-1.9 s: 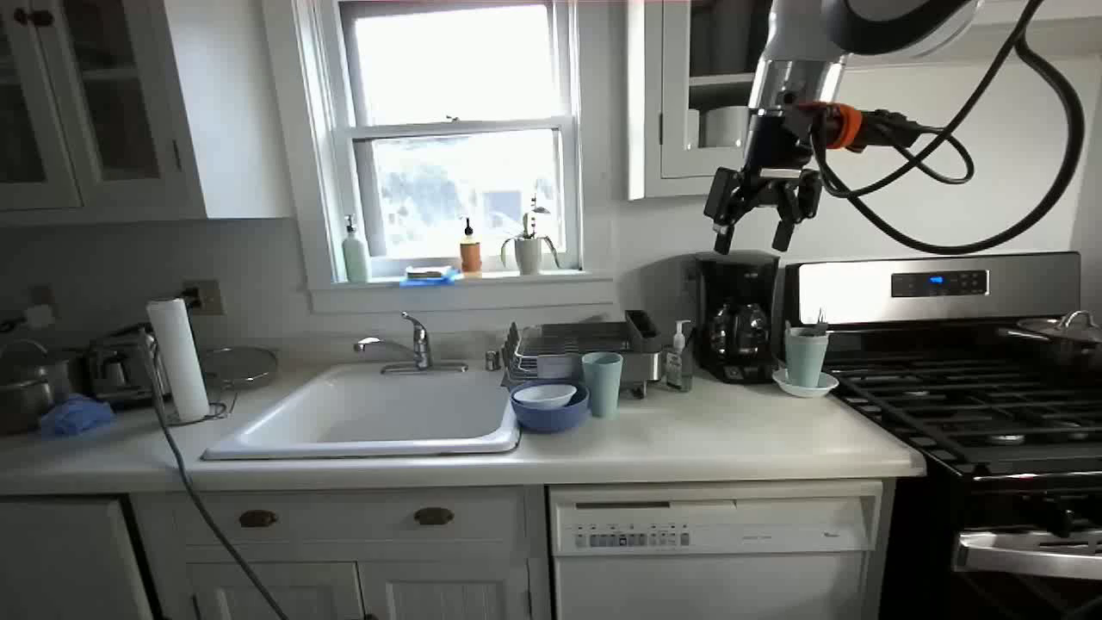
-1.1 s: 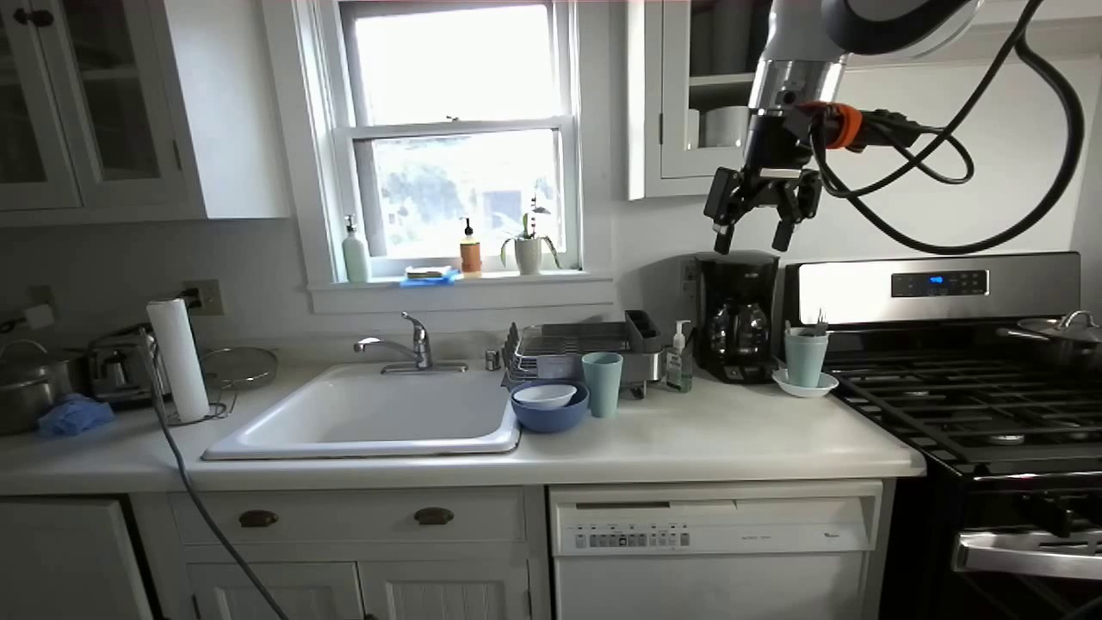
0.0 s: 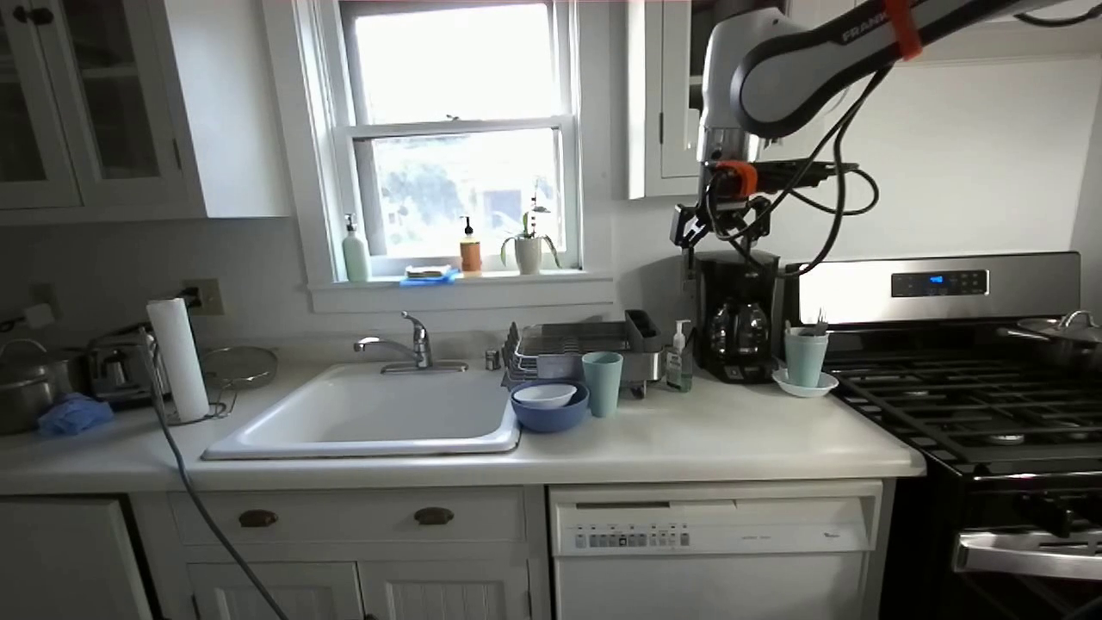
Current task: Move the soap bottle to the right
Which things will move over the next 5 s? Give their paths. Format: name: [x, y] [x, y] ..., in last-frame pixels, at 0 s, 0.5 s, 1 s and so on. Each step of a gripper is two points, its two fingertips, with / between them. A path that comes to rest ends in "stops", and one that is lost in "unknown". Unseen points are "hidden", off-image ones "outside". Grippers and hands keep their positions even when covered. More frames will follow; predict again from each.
gripper: [741, 260]/[691, 266] [739, 268]/[691, 267] [724, 286]/[679, 281] [722, 287]/[677, 282] [724, 299]/[682, 291] [708, 315]/[674, 301] [703, 323]/[672, 307] [698, 330]/[669, 314] [697, 336]/[669, 320] [694, 345]/[668, 330] [695, 348]/[672, 335]

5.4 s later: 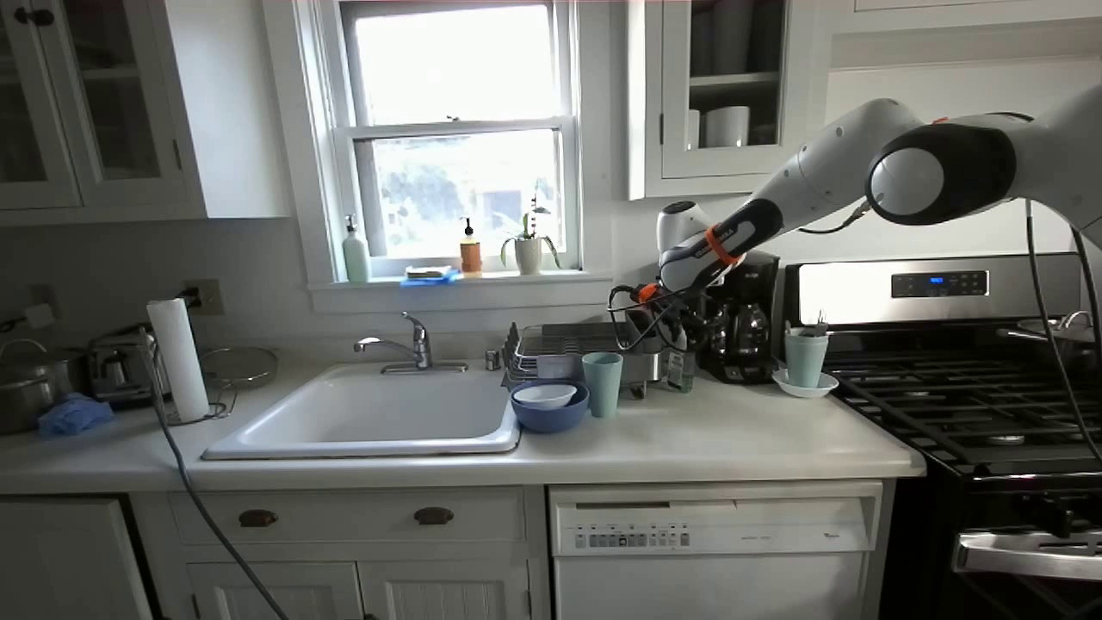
clear soap pump bottle: [680, 362] [686, 363] [698, 356] [719, 349] [753, 353] [799, 357] [833, 362] [833, 367] [832, 371] [837, 379] [838, 380]
gripper: [691, 347]/[676, 339] [690, 347]/[681, 342] [700, 336]/[691, 332] [724, 327]/[715, 323] [761, 325]/[750, 321] [814, 328]/[800, 325] [840, 335]/[825, 333] [839, 341]/[823, 340] [835, 346]/[819, 346] [844, 355]/[829, 356] [850, 360]/[835, 360]

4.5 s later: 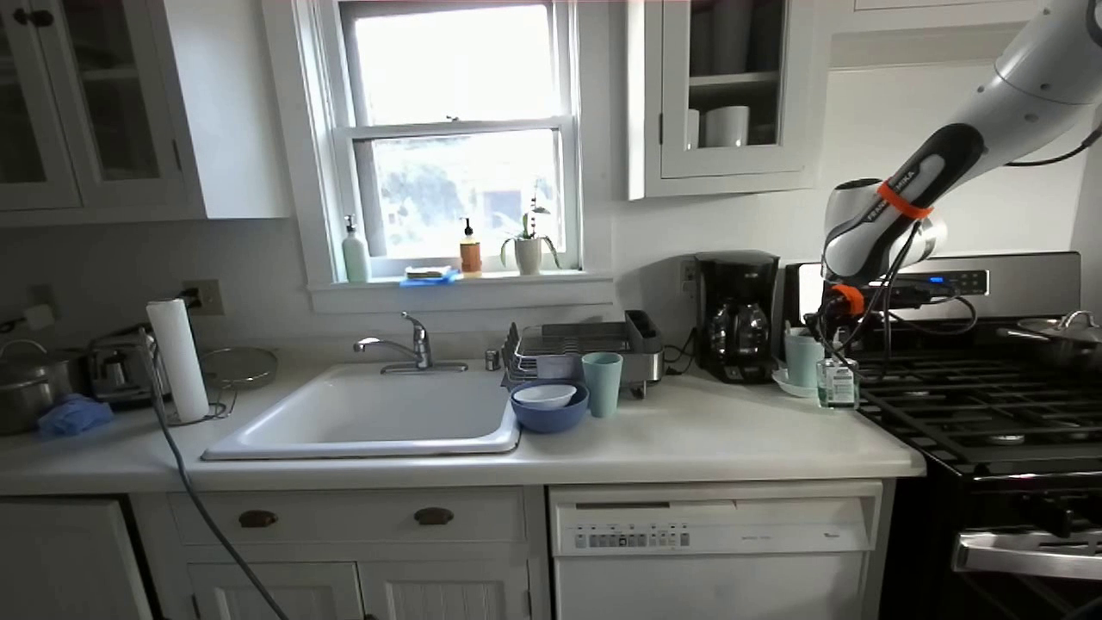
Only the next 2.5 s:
gripper: [844, 355]/[828, 355] [850, 359]/[835, 360] [849, 359]/[835, 359] [857, 360]/[826, 360] [870, 358]/[821, 359] [863, 333]/[808, 330]

